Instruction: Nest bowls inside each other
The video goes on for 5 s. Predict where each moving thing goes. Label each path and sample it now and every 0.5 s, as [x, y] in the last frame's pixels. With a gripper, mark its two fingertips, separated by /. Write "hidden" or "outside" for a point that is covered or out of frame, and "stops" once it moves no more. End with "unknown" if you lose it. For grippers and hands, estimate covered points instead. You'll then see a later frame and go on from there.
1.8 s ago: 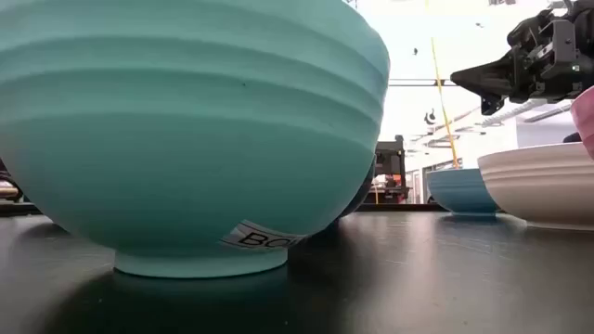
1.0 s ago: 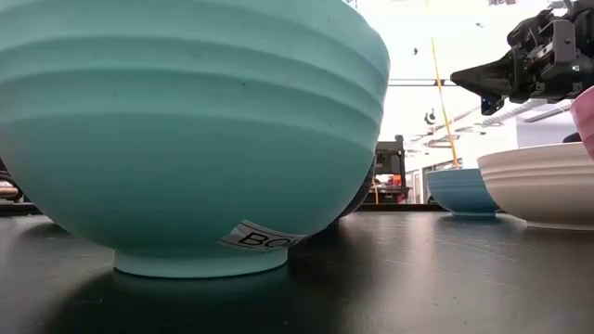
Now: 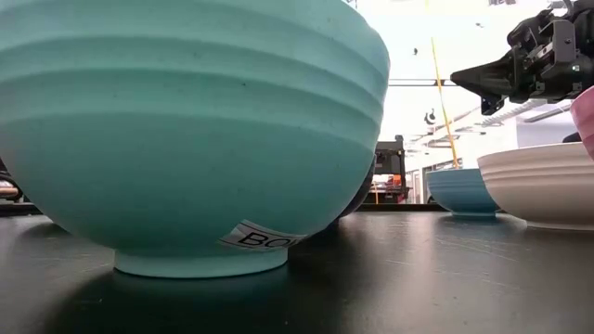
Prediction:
right gripper: [451, 76]/[452, 79] [451, 76]/[452, 79] [451, 76]/[452, 79] [451, 76]/[452, 79] [451, 76]/[452, 79] [453, 66]/[454, 69] [457, 49]/[457, 51] [461, 31]/[460, 34] [461, 51]/[461, 53] [461, 80]/[462, 82] [466, 109]/[469, 110]

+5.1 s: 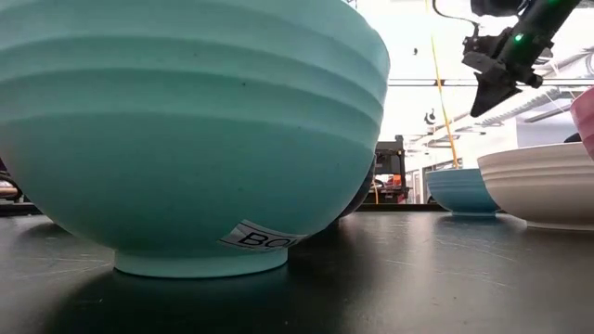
right gripper: [471, 115]/[475, 116] [479, 139]/[488, 141] [480, 144]/[492, 147] [482, 150]/[494, 151] [483, 159]/[495, 160] [483, 168]/[495, 168] [481, 174]/[493, 174] [478, 181]/[491, 181] [471, 167]/[483, 168] [473, 175]/[485, 175] [477, 187]/[483, 187]

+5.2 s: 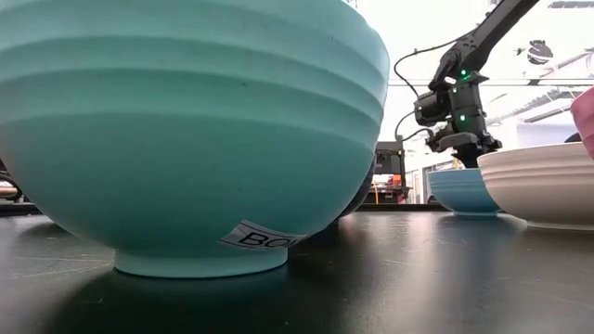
blue bowl: [474, 191] [457, 185] [417, 132] [393, 102] [362, 101] [340, 81] [336, 96] hidden hidden hidden hidden
right gripper: [478, 191]/[483, 190] [469, 181]/[473, 180] [430, 128]/[433, 128] [395, 95]/[399, 95] [360, 94]/[364, 94] [346, 71]/[349, 71] [340, 86]/[344, 86] [335, 110]/[338, 110] [325, 133]/[328, 133] [319, 148]/[322, 148] [315, 161]/[319, 161]

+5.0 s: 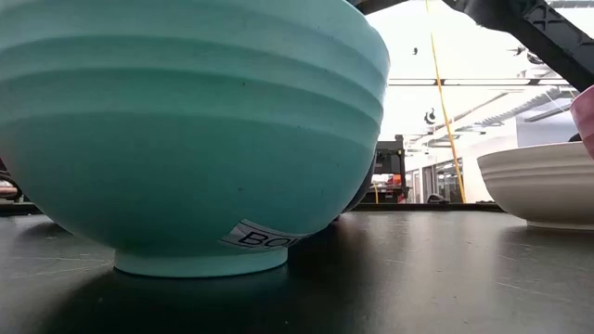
right gripper: [315, 161]/[319, 161] [310, 155]/[323, 155] [309, 102]/[322, 105] [329, 95]/[340, 99] [349, 89]/[357, 94] [364, 86]/[370, 92] [369, 89]/[373, 95] stops

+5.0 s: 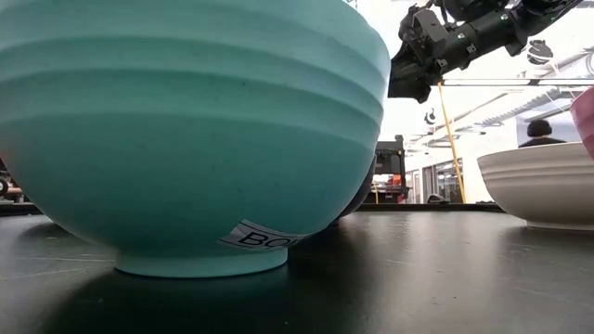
right gripper: [369, 92]/[374, 98] [369, 92]/[374, 98] [369, 92]/[374, 98] [371, 93]/[375, 100] [375, 97]/[378, 106] [391, 59]/[387, 74] [438, 39]/[431, 56] [440, 41]/[432, 58] [441, 47]/[433, 66] [442, 49]/[434, 68] [444, 45]/[435, 63]

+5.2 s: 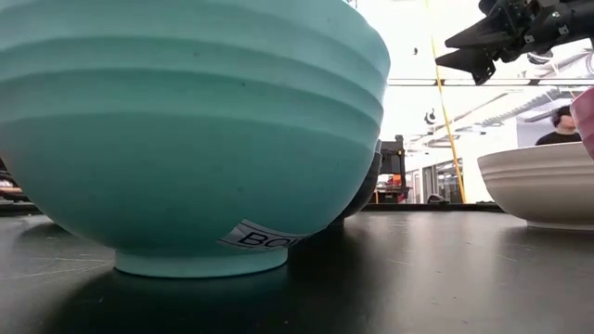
beige bowl: [560, 186] [560, 186] [560, 186] [560, 186] [560, 186] [560, 186] [560, 186] [560, 186] [560, 186] [555, 179] [545, 167]
right gripper: [445, 44]/[435, 61] [446, 43]/[437, 61] [448, 43]/[439, 61] [477, 43]/[463, 66] [516, 51]/[501, 75] [530, 112]/[520, 99] [550, 146]/[537, 125] [564, 166]/[549, 146] [564, 177]/[553, 162] [558, 179]/[553, 171] [551, 174]/[548, 171]

